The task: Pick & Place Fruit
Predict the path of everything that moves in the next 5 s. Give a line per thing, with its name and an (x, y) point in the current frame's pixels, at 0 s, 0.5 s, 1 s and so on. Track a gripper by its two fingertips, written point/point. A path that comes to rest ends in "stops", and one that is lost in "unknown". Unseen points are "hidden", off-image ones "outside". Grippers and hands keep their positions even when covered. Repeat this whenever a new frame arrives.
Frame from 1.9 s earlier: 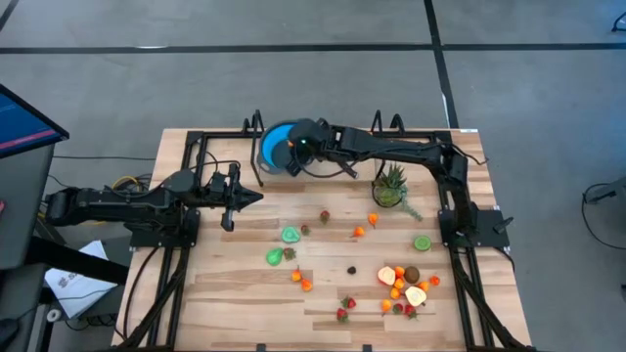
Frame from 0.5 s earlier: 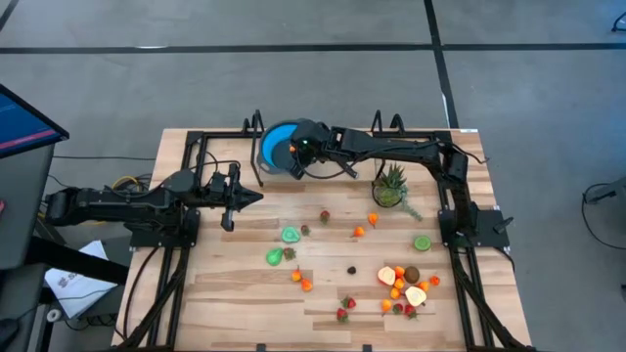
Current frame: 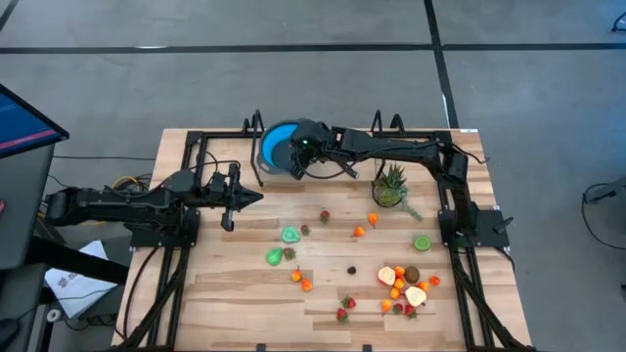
robot's right gripper: (292, 155)/(299, 146) (293, 153)/(297, 148) (292, 149)/(293, 148) (299, 165)/(299, 165) (300, 202)/(301, 201) (317, 207)/(317, 207) (325, 217)/(325, 217) (330, 219)/(330, 219) (322, 210)/(322, 210) (322, 211)/(328, 207) (316, 213)/(329, 205)

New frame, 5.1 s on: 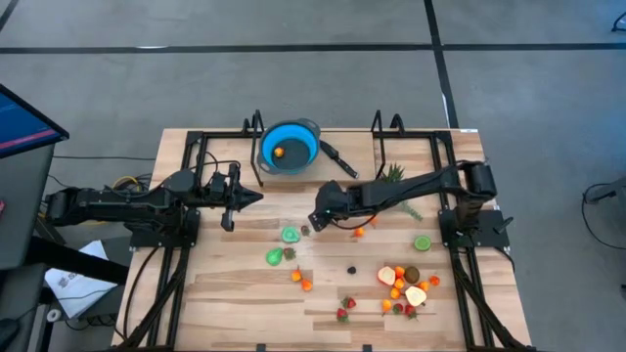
robot's right gripper: (316, 215)/(329, 207) (317, 219)/(331, 212) (316, 219)/(329, 212) (316, 219)/(329, 212) (316, 219)/(329, 212) (320, 217)/(327, 214) (320, 217)/(326, 214) (320, 218)/(326, 214) (315, 213)/(320, 209) (300, 187)/(304, 183) (290, 164)/(295, 160)

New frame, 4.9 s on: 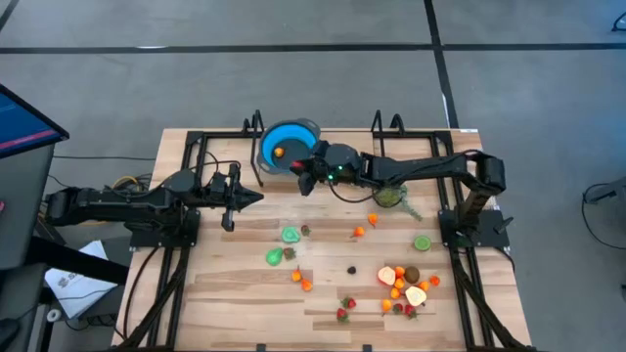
red strawberry: (296, 165) (290, 155) (292, 146) (280, 161) stops
robot's right gripper: (292, 167)/(296, 163) (284, 156)/(288, 151) (287, 149)/(292, 143) (286, 150)/(295, 141) (289, 155)/(292, 151) (292, 172)/(292, 172) (292, 190)/(292, 190) (296, 193)/(296, 193) (296, 195)/(296, 195) (301, 213)/(301, 213) (337, 207)/(337, 207)

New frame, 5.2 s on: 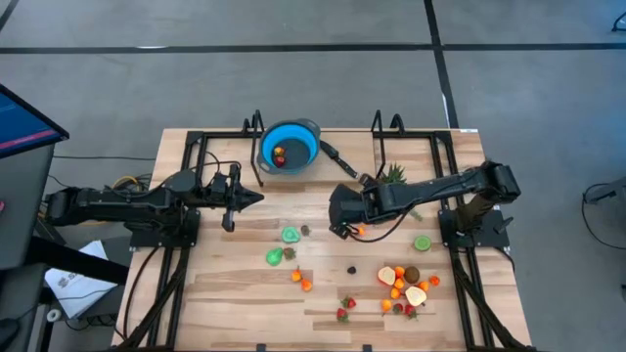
robot's right gripper: (342, 202)/(342, 202) (371, 212)/(371, 212) (410, 227)/(410, 227) (418, 238)/(418, 238) (426, 249)/(428, 243) (419, 253)/(426, 234) (423, 254)/(429, 235) (421, 254)/(426, 237) (421, 253)/(426, 237) (422, 251)/(426, 238) (417, 251)/(421, 239)

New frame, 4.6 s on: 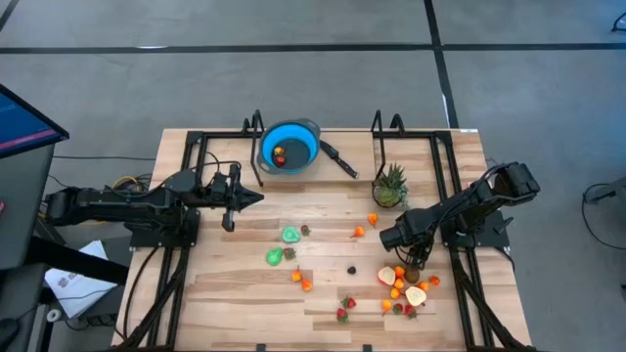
green kiwi half: hidden hidden hidden (332, 208) (304, 172) (287, 153) hidden (287, 148) stops
robot's right gripper: (422, 251)/(426, 239) (415, 252)/(418, 239) (375, 248)/(379, 236) (320, 214)/(323, 201) (293, 177)/(300, 165) (288, 155)/(295, 145) (291, 154)/(299, 141) (308, 176)/(308, 175) (326, 198)/(326, 197) (361, 212)/(361, 211) (382, 217)/(382, 217)

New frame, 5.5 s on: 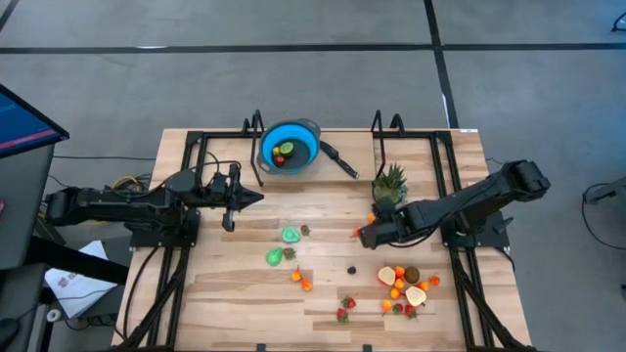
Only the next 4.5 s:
red-orange fruit with stem: (359, 232) (359, 232) (359, 232) (359, 232) (359, 232) hidden hidden hidden hidden (342, 230)
robot's right gripper: (374, 226)/(375, 226) (357, 230)/(361, 224) (359, 234)/(362, 217) (361, 235)/(362, 218) (358, 235)/(358, 218) (358, 240)/(358, 224) (360, 242)/(359, 226) (359, 240)/(359, 228) (359, 237)/(359, 231) (347, 235)/(348, 228)

